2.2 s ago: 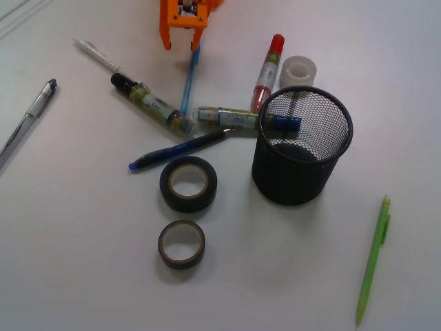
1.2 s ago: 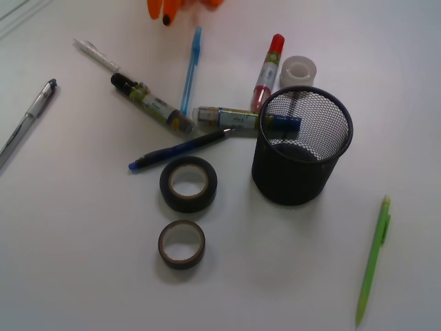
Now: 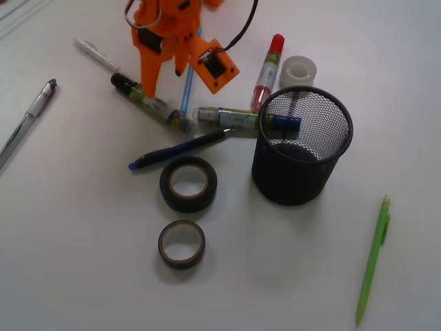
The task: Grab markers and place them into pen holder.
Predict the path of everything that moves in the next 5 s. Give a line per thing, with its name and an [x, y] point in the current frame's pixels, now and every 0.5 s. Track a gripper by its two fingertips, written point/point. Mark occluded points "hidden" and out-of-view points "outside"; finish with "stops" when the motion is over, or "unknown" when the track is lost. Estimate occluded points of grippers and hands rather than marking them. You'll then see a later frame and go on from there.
black marker: [152, 103] [152, 103] [155, 99] [184, 64] [249, 22] [348, 41] [318, 93] [306, 133] [306, 141] stops
orange gripper: [150, 97]/[178, 75] [148, 115]/[176, 92] [151, 111]/[171, 93] [175, 77]/[189, 60] [233, 36]/[248, 19] [331, 60]/[364, 44] [311, 86]/[347, 70] [299, 84]/[337, 71] [243, 46]/[280, 38] [205, 58]/[233, 48] [210, 85]/[229, 69]

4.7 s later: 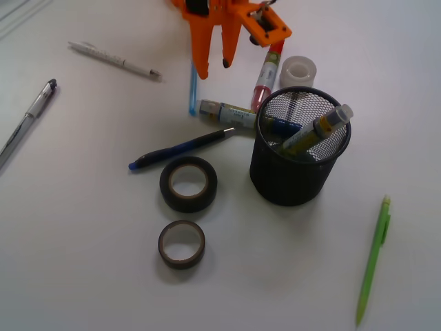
black marker: [306, 138] [306, 138] [306, 138] [306, 138] [306, 138] [306, 138] [300, 137] [297, 137] [301, 139] stops
blue marker: [249, 119] [249, 119] [249, 119] [249, 119] [252, 117] [248, 111] [240, 58] [253, 4] [338, 10] [332, 55] [301, 69]
orange gripper: [204, 78]/[227, 67] [214, 90]/[230, 71] [222, 105]/[233, 81] [217, 120]/[230, 94] [216, 115]/[226, 94] [210, 105]/[220, 86] [197, 55]/[207, 42] [204, 8]/[218, 0] [303, 35]/[328, 19] [296, 93]/[325, 76] [278, 105]/[306, 93]

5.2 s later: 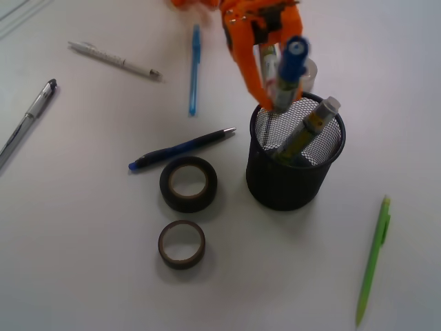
black marker: [301, 139] [312, 145] [305, 142] [291, 135] stops
blue marker: [289, 74] [297, 123] [289, 157] [285, 157] stops
red marker: [271, 66] [271, 66] [271, 66] [271, 66] [271, 66] [271, 66] [269, 67] [276, 65] [279, 63] [291, 56] [298, 4]
clear tape roll: [299, 75] [299, 75] [299, 75] [299, 75] [299, 75] [299, 75] hidden hidden hidden [295, 50] [295, 50]
orange gripper: [270, 110]/[298, 99] [272, 109]/[316, 93] [257, 92]/[314, 77] [237, 64]/[289, 55] [232, 59]/[279, 54] [242, 70]/[288, 68] [244, 97]/[290, 94] [268, 97]/[288, 93] [272, 92]/[293, 87] [295, 68]/[314, 61] outside

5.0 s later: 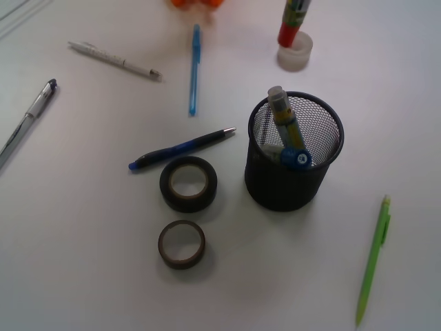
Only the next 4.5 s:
red marker: [298, 4] [348, 19] [333, 62] [317, 105] [308, 131] stops
orange gripper: outside outside outside outside [273, 82]/[340, 69] [216, 50]/[279, 46] [160, 17]/[217, 22] [149, 25]/[200, 30] [164, 52]/[210, 53] [163, 49]/[208, 50]

